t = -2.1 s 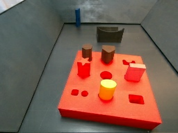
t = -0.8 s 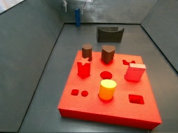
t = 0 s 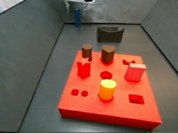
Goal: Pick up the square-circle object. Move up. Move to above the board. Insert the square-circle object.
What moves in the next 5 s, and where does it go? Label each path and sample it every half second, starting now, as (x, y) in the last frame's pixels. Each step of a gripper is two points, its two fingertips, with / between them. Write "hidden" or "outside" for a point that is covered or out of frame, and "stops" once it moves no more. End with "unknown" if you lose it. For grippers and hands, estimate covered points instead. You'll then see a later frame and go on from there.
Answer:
blue square-circle peg: (78, 17) (77, 17) (77, 17) (77, 12) (74, 7) (71, 1) hidden hidden hidden hidden hidden
gripper: (83, 15)/(70, 13) (80, 15)/(75, 14) (80, 15)/(75, 14) (80, 9)/(74, 8) (79, 1)/(72, 1) outside outside outside outside outside outside

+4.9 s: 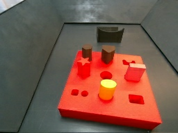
blue square-circle peg: hidden (80, 0) (79, 1) (80, 4) (79, 8) (77, 11) (76, 22) (80, 43) (82, 62) (80, 71) (79, 77)
gripper: outside outside outside outside outside outside (73, 15)/(76, 9) (78, 46)/(82, 36) (78, 67)/(82, 54) (76, 74)/(80, 62) (75, 80)/(79, 67)

